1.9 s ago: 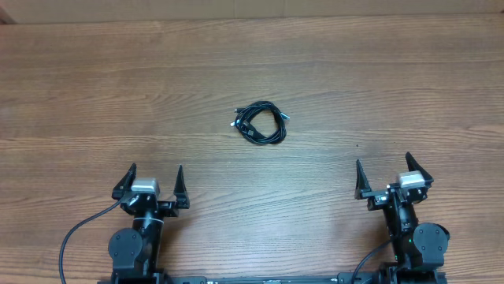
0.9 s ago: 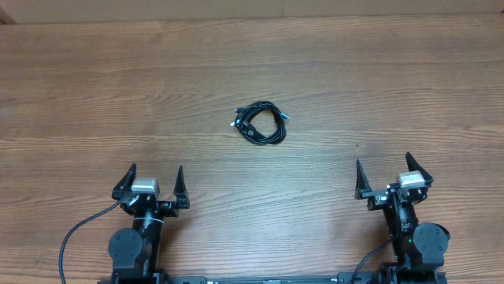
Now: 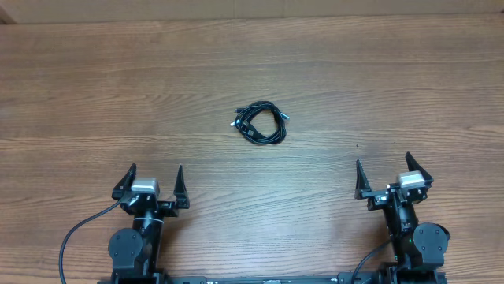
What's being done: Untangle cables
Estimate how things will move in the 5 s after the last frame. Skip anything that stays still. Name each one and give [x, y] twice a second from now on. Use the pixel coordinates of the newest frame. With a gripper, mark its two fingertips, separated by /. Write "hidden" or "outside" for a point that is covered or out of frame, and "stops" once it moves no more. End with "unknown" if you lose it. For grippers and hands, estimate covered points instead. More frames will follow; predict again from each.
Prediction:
robot's left gripper: [136, 166]/[179, 167] [136, 166]/[179, 167] [139, 167]/[181, 169] [137, 164]/[182, 168] [125, 137]/[177, 148] [134, 120]/[181, 123] [168, 125]/[208, 126] [180, 110]/[215, 100] [196, 139]/[225, 128] [216, 124]/[241, 110] [218, 127]/[248, 120]
robot's right gripper: [360, 161]/[405, 153] [362, 160]/[407, 154] [349, 166]/[390, 152] [368, 163]/[414, 147] [348, 140]/[383, 117] [337, 98]/[367, 87] [326, 91]/[368, 88] [331, 98]/[374, 96] [326, 110]/[368, 109] stops

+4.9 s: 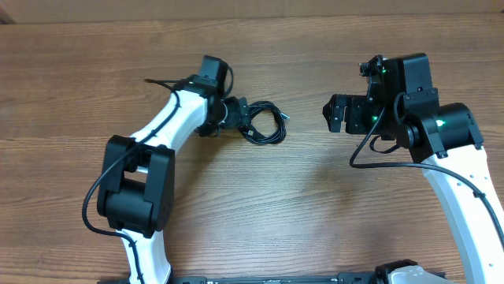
tangled black cable bundle: [261, 122] [259, 122] [259, 122] [259, 122] [259, 122] [253, 123] [252, 109] [252, 98] [248, 89] [238, 83] [241, 87]
robot's left gripper: [217, 127]/[247, 119] [213, 127]/[244, 122] [212, 116]/[246, 109] [204, 123]/[238, 117] [207, 127]/[239, 122] [227, 126]/[228, 126] [246, 99]/[246, 99] [263, 61]/[263, 61] [230, 40]/[230, 40] [233, 41]/[233, 41] [233, 47]/[233, 47]
robot's right gripper: [326, 111]/[367, 111] [326, 113]/[367, 112] [326, 112]/[367, 112] [326, 112]/[367, 112] [326, 112]/[367, 112] [325, 113]/[366, 113] [337, 110]/[350, 110] [324, 95]/[341, 94] [279, 97]/[301, 80] [247, 115]/[267, 87] [251, 93]/[277, 59]

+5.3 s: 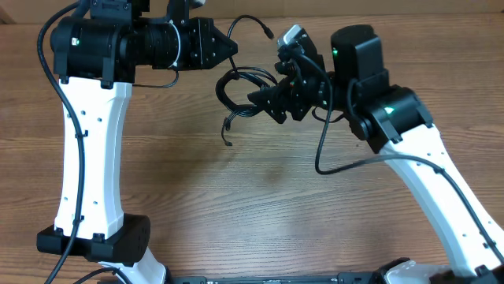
tangled black cable bundle: [245, 90] [252, 92] [106, 95] [141, 141] [176, 187] [185, 208] stops
robot's left gripper: [236, 48]/[236, 48] [227, 61]/[227, 61] [107, 89]/[107, 89] [128, 71]/[128, 71] [203, 94]/[229, 100] [195, 78]/[244, 91] [131, 2]/outside outside [46, 147]/[115, 135] [150, 192]/[195, 180] [182, 195]/[218, 192]
robot's right gripper: [252, 96]/[274, 69] [267, 78]/[267, 78] [407, 26]/[407, 26] [343, 55]/[343, 55] [333, 63]/[333, 63] [323, 92]/[342, 79] [269, 104]/[289, 86] [269, 105]/[291, 87] [270, 107]/[292, 89] [270, 113]/[295, 94] [273, 112]/[299, 94]

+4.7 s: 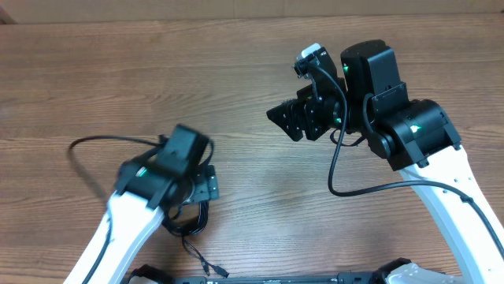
tangled black cable bundle: [185, 208] [186, 208] [190, 208] [203, 189] [220, 136] [236, 84] [246, 51] [247, 49] [248, 52] [248, 61] [236, 84]
robot's left gripper: [169, 193]/[208, 186] [189, 199]/[223, 198] [193, 219]/[218, 213] [217, 193]/[219, 192] [244, 145]/[244, 145] [264, 65]/[264, 65] [257, 32]/[257, 32] [258, 36]/[258, 36] [260, 39]/[260, 39] [261, 44]/[261, 43] [208, 89]/[208, 89]
robot's right gripper: [271, 114]/[296, 95] [274, 116]/[300, 97] [275, 116]/[306, 91] [286, 93]/[326, 67] [397, 57]/[397, 57] [356, 70]/[356, 70] [294, 96]/[322, 67] [264, 99]/[286, 57] [250, 93]/[267, 56] [251, 78]/[251, 78] [348, 38]/[348, 38]

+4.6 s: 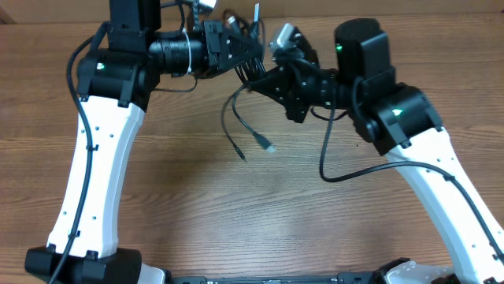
tangled black cable bundle: [247, 63] [234, 89] [220, 116] [209, 136] [209, 136] [213, 133] [217, 129] [224, 126] [241, 126] [251, 125] [251, 125]
robot's left gripper: [257, 50]/[257, 50] [196, 99]/[196, 99] [180, 87]/[204, 83] [179, 81]/[223, 78] [117, 108]/[176, 108] [111, 127]/[170, 124] [102, 146]/[163, 143] [95, 150]/[156, 145] [91, 152]/[153, 146] [90, 152]/[153, 146] [84, 146]/[148, 140]
robot's right gripper: [258, 80]/[258, 80] [351, 40]/[351, 40] [309, 61]/[311, 58] [286, 81]/[289, 77] [219, 106]/[239, 94] [195, 138]/[217, 123] [215, 133]/[215, 133] [223, 58]/[223, 58] [271, 42]/[286, 33] [213, 78]/[244, 61] [212, 103]/[246, 89]

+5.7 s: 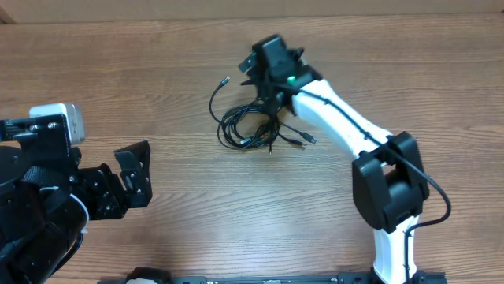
tangled black cable bundle: [251, 125] [251, 126] [256, 123] [257, 103] [268, 79] [294, 110] [303, 149] [313, 128] [327, 119] [330, 136] [320, 130]
robot's left gripper: [84, 152]/[148, 145] [84, 155]/[148, 147] [84, 155]/[148, 148] [83, 155]/[146, 147] [76, 133]/[140, 122] [215, 78]/[248, 94] [256, 85]/[271, 112] [273, 86]/[283, 120] [273, 80]/[284, 116] [333, 86]/[346, 127] [298, 82]/[298, 82]
robot's right gripper: [248, 68]/[269, 97] [261, 92]/[268, 126] [268, 107]/[269, 111] [269, 102]/[269, 102] [274, 40]/[274, 40] [305, 51]/[305, 51] [312, 54]/[312, 54] outside outside outside outside

